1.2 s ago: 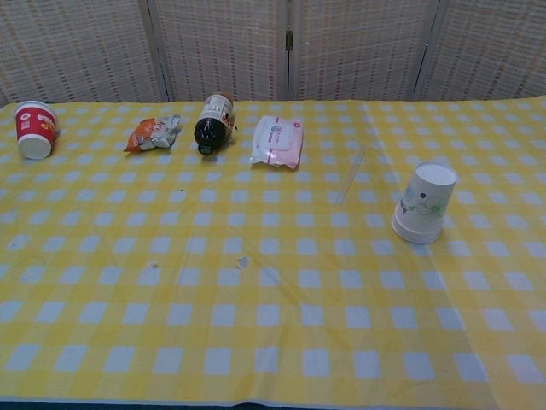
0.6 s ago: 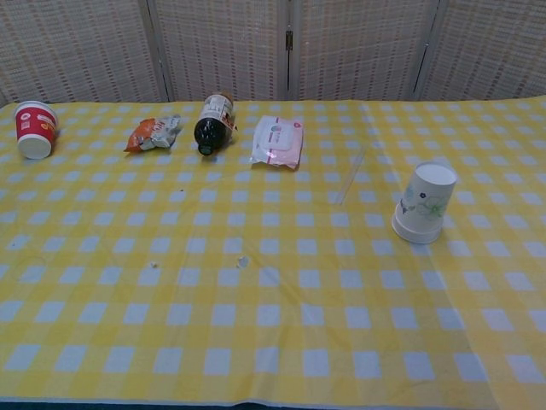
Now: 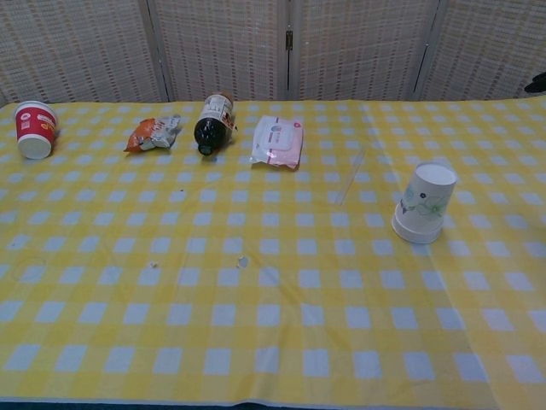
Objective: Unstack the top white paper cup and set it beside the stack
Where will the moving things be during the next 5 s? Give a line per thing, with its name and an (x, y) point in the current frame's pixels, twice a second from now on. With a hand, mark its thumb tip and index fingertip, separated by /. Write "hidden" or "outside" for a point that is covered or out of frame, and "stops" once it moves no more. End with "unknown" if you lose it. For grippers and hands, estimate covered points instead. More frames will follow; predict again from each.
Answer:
white floral paper cup: (427, 198) (427, 198) (427, 198) (427, 198) (426, 197) (431, 181) (425, 150) (391, 164) (373, 197) (374, 206) (372, 205)
five-fingered robot hand: (544, 178)/(525, 90) (495, 187)/(442, 127) (457, 187)/(414, 146) (447, 187)/(409, 159) (444, 188)/(411, 165) (450, 169)/(418, 150) (449, 136)/(413, 115) (413, 150)/(378, 131) (388, 184)/(358, 167) (388, 192)/(358, 173) (396, 182)/(360, 151)

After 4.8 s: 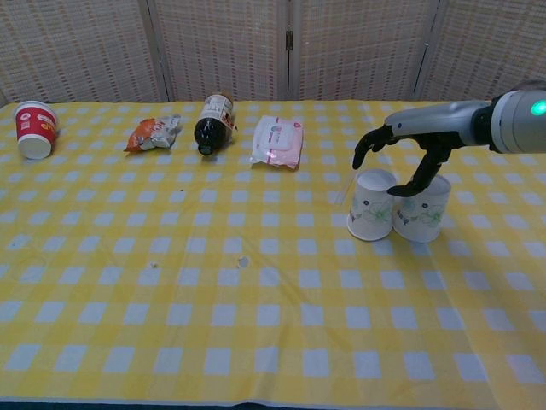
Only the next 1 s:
five-fingered robot hand: (387, 191)/(355, 168) (409, 168)/(368, 125) outside

